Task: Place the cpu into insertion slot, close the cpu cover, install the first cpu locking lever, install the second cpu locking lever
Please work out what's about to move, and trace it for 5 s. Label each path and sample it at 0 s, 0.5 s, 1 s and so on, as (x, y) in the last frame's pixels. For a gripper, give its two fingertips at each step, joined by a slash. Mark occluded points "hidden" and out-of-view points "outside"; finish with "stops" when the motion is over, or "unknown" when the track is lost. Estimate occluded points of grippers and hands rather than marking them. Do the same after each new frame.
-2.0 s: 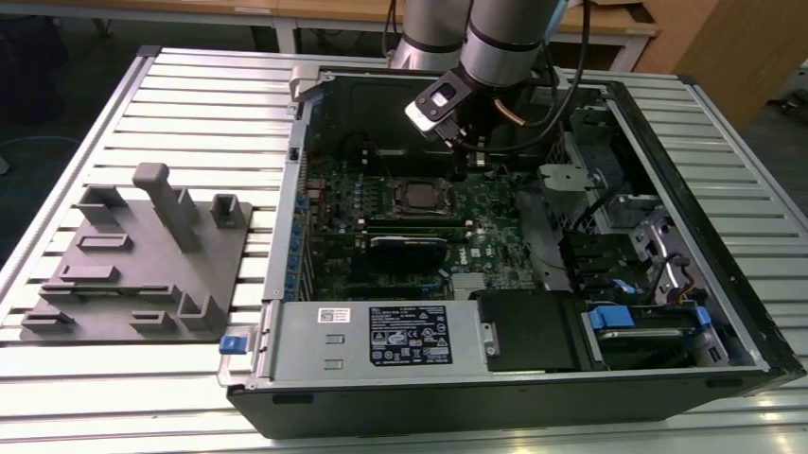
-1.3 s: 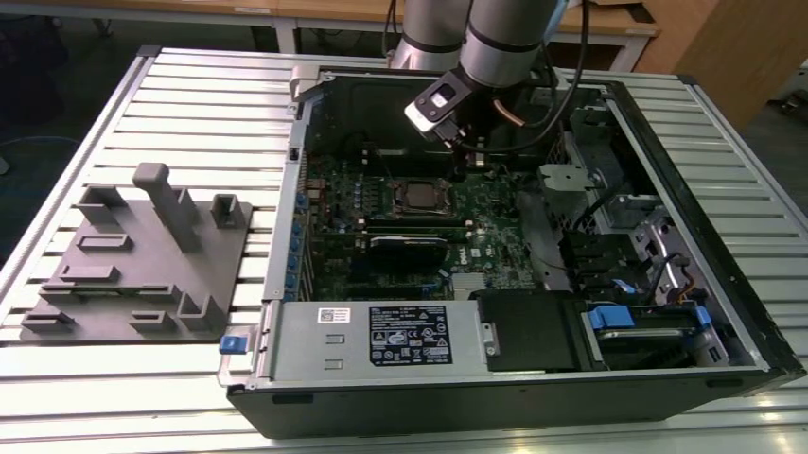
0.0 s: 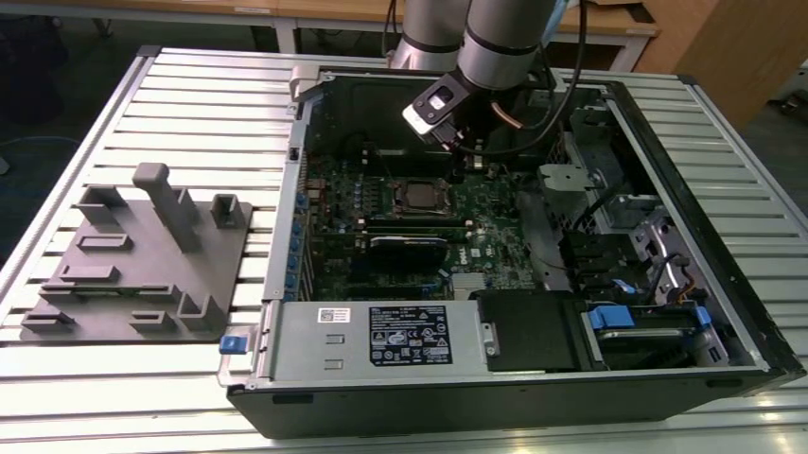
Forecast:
gripper: (453, 190)/(453, 190) (452, 191)/(452, 190) (452, 191)/(452, 190) (450, 191)/(450, 190) (448, 191)/(448, 190) (448, 191)/(448, 190) (447, 191)/(447, 190) (445, 191)/(445, 191) (441, 193)/(441, 192) (434, 194)/(434, 193) (428, 195)/(428, 195)

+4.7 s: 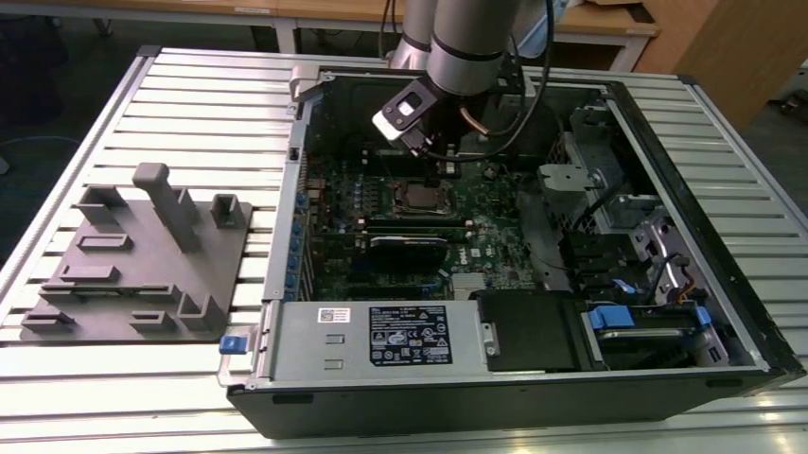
gripper: (431, 194)/(431, 194) (425, 195)/(425, 195) (417, 196)/(417, 196) (411, 198)/(410, 197) (410, 198)/(410, 198) stops

